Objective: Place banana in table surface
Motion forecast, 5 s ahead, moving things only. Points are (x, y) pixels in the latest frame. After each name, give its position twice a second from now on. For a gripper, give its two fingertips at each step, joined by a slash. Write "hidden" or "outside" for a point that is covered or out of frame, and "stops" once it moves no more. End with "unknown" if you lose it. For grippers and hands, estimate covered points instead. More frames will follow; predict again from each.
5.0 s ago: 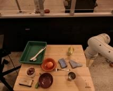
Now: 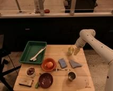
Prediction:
robot's right gripper: (74, 55)/(74, 46) (74, 55)/(74, 46) (74, 56)/(75, 47) (73, 56)/(75, 48) (73, 57)/(75, 49) (73, 57)/(75, 49) (72, 57)/(75, 49) (70, 56)/(74, 48) (69, 55)/(74, 48) (68, 56)/(73, 49) (67, 56)/(72, 49)

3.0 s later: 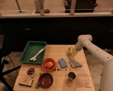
yellow banana: (71, 50) (71, 50) (71, 50) (70, 50) (70, 50) (69, 50) (69, 50) (68, 50) (68, 51) stops
robot's right gripper: (72, 57)/(75, 49) (70, 56)/(74, 48) (69, 55)/(74, 48) (68, 56)/(73, 49) (67, 56)/(72, 49) (69, 54)/(71, 51) (69, 54)/(71, 51) (69, 54)/(70, 53) (69, 54)/(70, 53) (69, 56)/(70, 53) (69, 56)/(71, 54)

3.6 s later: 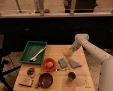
yellow banana: (68, 50) (68, 51) (67, 51) (67, 51) (67, 52) (67, 52) (67, 52) (67, 52) (66, 51) (66, 51) (65, 51)
robot's right gripper: (69, 54)/(70, 53) (69, 55)/(70, 53) (69, 56)/(71, 53) (69, 56)/(71, 54) (69, 56)/(71, 54) (69, 56)/(70, 54) (69, 56)/(70, 55) (69, 56)/(70, 55) (69, 55)/(69, 55) (68, 55)/(69, 54) (68, 54)/(68, 54)

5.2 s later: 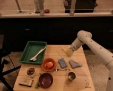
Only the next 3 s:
yellow banana: (65, 50) (64, 50) (62, 50) (58, 49) (55, 49) stops
robot's right gripper: (67, 54)/(68, 54) (67, 54)/(67, 53) (65, 53)/(65, 53) (61, 53)/(61, 52) (58, 52)/(58, 52) stops

